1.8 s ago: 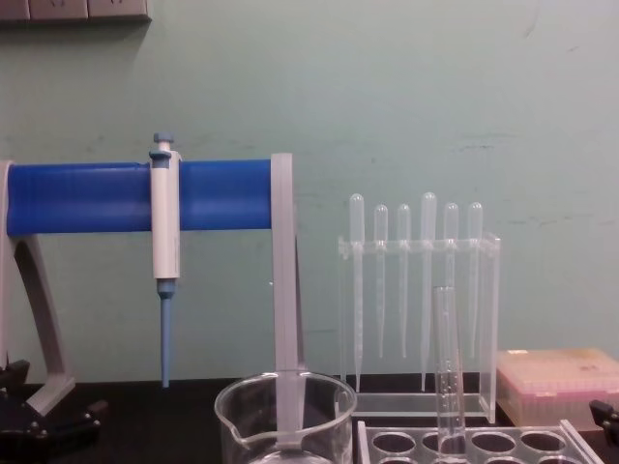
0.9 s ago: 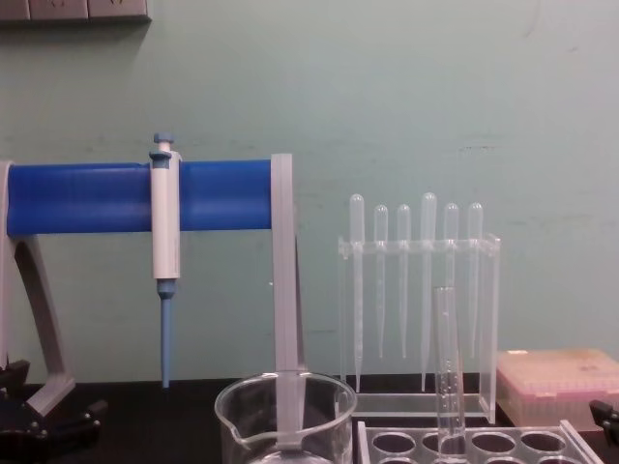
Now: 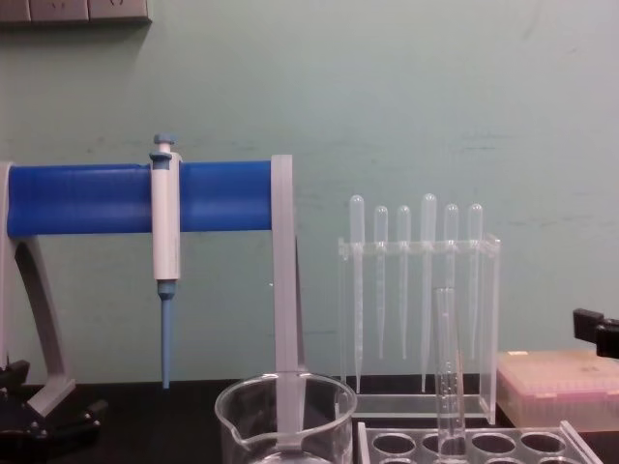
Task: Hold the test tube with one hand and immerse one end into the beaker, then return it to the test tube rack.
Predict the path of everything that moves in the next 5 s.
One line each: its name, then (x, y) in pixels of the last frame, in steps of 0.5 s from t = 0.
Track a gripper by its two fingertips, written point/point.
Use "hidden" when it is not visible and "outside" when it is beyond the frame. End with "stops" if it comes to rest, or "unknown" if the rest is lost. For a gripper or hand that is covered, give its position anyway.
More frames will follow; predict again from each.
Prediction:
glass test tube: (450, 418) (450, 418) (450, 418) (450, 418) (450, 418) (450, 418) (447, 418) (447, 418) (443, 360) (441, 293) (448, 247)
robot's right gripper: (585, 328)/outside (527, 348)/(600, 322) (460, 347)/(534, 323) (417, 343)/(492, 325) (401, 339)/(477, 323) (406, 337)/(474, 322) (423, 333)/(458, 325) (434, 331)/(452, 327) (431, 306)/(449, 302) (435, 197)/(452, 193) (445, 130)/(463, 127)

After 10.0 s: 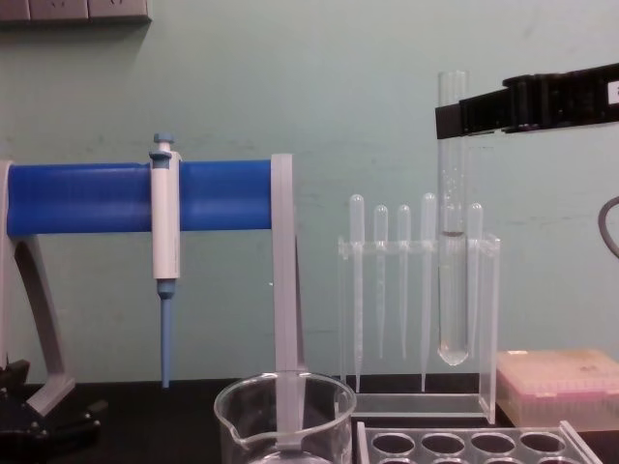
glass test tube: (453, 218) (453, 218) (446, 213) (413, 184) (366, 203) (309, 256) (276, 317) (279, 362) (285, 396) (292, 410) (293, 416)
robot's right gripper: (449, 126)/(466, 124) (449, 126)/(466, 124) (449, 126)/(466, 124) (438, 102)/(455, 100) (301, 83)/(320, 83) (269, 152)/(288, 149) (264, 229)/(282, 223) (267, 281)/(285, 274) (270, 310)/(288, 302) (283, 331)/(301, 323) (282, 337)/(300, 329)

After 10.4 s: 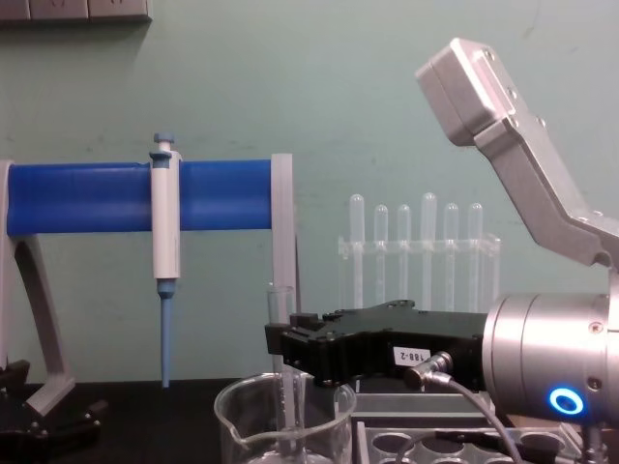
glass test tube: (288, 417) (288, 417) (288, 417) (288, 417) (288, 417) (288, 417) (288, 417) (285, 408) (334, 342) (383, 275) (425, 231)
robot's right gripper: (277, 339)/(296, 330) (277, 339)/(296, 330) (277, 339)/(296, 330) (277, 339)/(296, 330) (277, 339)/(296, 330) (277, 339)/(296, 330) (277, 339)/(296, 330) (274, 330)/(293, 322) (252, 195)/(271, 189) (314, 81)/(335, 77) (438, 145)/(457, 138)

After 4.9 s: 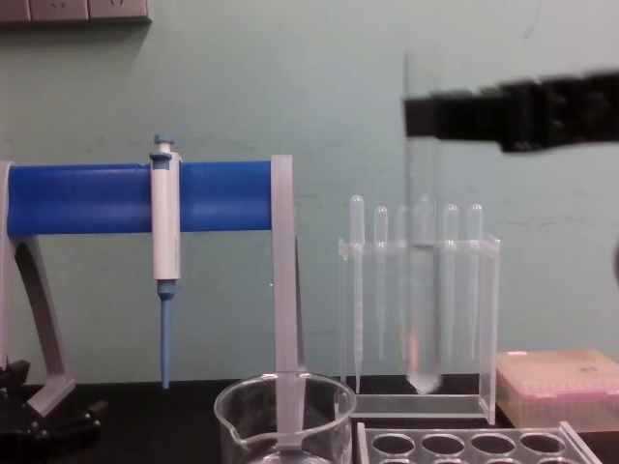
glass test tube: (423, 222) (432, 264) (442, 306) (452, 348) (452, 381) (453, 414) (446, 417) (440, 420) (445, 418) (458, 420) (470, 421)
robot's right gripper: (417, 123)/(437, 117) (465, 203)/(483, 195) (453, 241)/(471, 233) (447, 263)/(465, 256) (441, 312)/(459, 304) (445, 334)/(463, 326) (443, 338)/(462, 329) (421, 343)/(476, 318) (460, 196)/(550, 172) (615, 284)/outside (613, 349)/outside

